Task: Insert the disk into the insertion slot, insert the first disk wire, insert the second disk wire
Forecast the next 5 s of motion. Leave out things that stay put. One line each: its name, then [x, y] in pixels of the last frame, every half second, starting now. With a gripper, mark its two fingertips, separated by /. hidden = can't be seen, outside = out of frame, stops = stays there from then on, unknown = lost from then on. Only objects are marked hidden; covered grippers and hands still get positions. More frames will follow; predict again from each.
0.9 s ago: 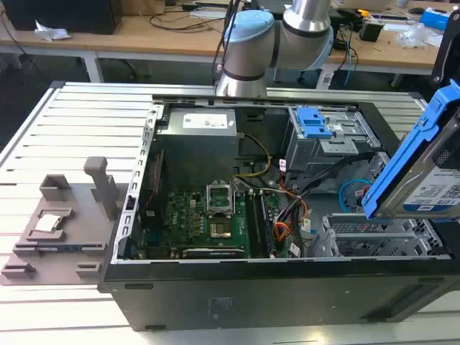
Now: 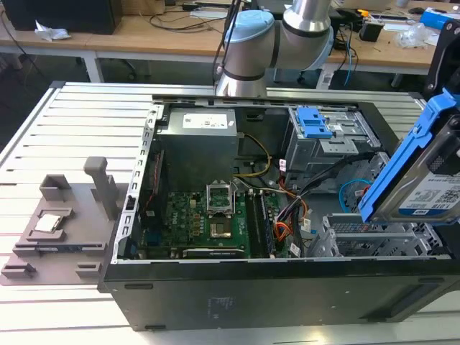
hard disk in blue caddy: [448, 166] [445, 169] [442, 172] [439, 174] [436, 177] [433, 179] [430, 181] [421, 182] [414, 183] [407, 183] [402, 183]
gripper: [422, 147]/[437, 167] [420, 150]/[434, 170] [417, 154]/[430, 174] [415, 157]/[428, 177] [412, 160]/[426, 180] [410, 163]/[423, 183] [407, 164]/[420, 184] [398, 166]/[410, 185] [391, 166]/[402, 185] [386, 167]/[396, 185] [381, 167]/[391, 185]

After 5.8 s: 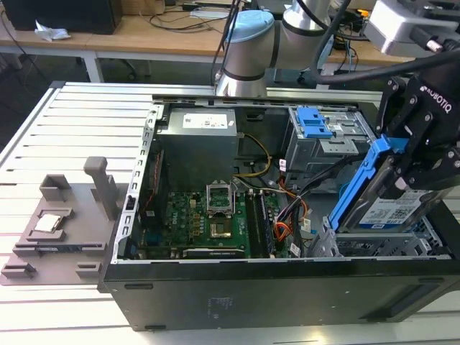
hard disk in blue caddy: [394, 190] [390, 196] [386, 200] [384, 204] [381, 207] [379, 212] [374, 220] [370, 229] [365, 237] [361, 246] [361, 246]
gripper: [375, 174]/[384, 192] [371, 180]/[380, 198] [368, 185]/[376, 203] [365, 189]/[374, 207] [363, 193]/[371, 210] [362, 195]/[370, 212] [362, 195]/[369, 212] [361, 192]/[371, 215] [361, 192]/[371, 215] [363, 198]/[368, 210] [365, 204]/[365, 204]

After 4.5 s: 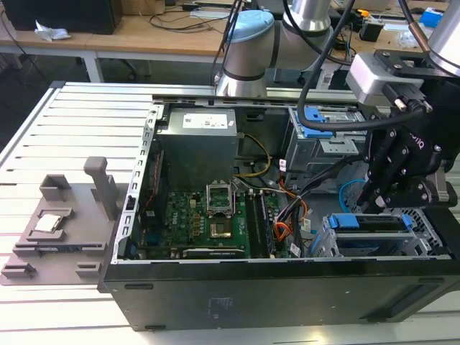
gripper: [363, 198]/[368, 210] [365, 204]/[365, 204] [365, 204]/[365, 204] [366, 204]/[366, 204] [367, 206]/[367, 207] [376, 209]/[376, 209] [376, 209]/[377, 209] [376, 209]/[377, 209] [376, 209]/[377, 209] [380, 209]/[380, 209] [387, 209]/[387, 209]

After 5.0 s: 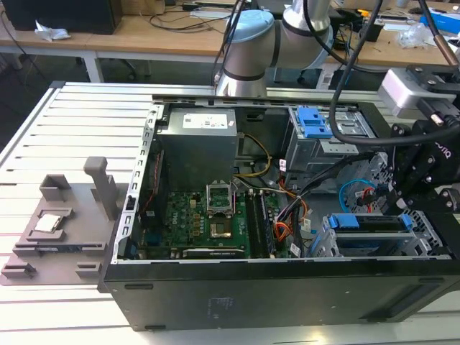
gripper: [387, 209]/[387, 209] [398, 208]/[398, 209] [408, 205]/[409, 206] [412, 202]/[412, 202] [412, 202]/[412, 202] [408, 196]/[416, 209] [405, 190]/[415, 207] [396, 181]/[405, 197] [388, 181]/[396, 196] [388, 182]/[395, 195] [391, 187]/[392, 189]

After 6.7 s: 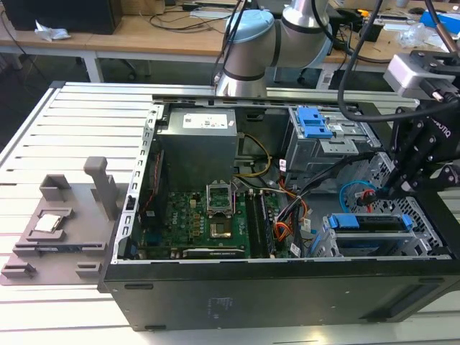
red-orange power cable with black connector: [372, 197] [372, 197] [371, 197] [371, 197] [371, 198] [372, 199] [373, 201] [374, 204] [375, 206] stops
blue SATA data cable: [358, 190] [358, 191] [358, 191] [358, 191] [358, 192] [359, 194] [360, 196] [361, 198] stops
gripper: [388, 186]/[393, 194] [387, 188]/[392, 196] [388, 189]/[391, 195] [388, 190]/[390, 194] [389, 190]/[391, 194] [390, 194]/[392, 198] [392, 197]/[394, 201] [394, 202]/[397, 206] [396, 204]/[398, 208] stops

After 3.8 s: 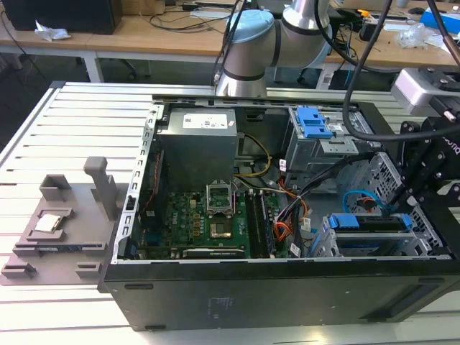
gripper: [395, 203]/[397, 207] [396, 205]/[398, 209] [396, 207]/[398, 211] [394, 208]/[396, 213] [392, 211]/[394, 215] stops

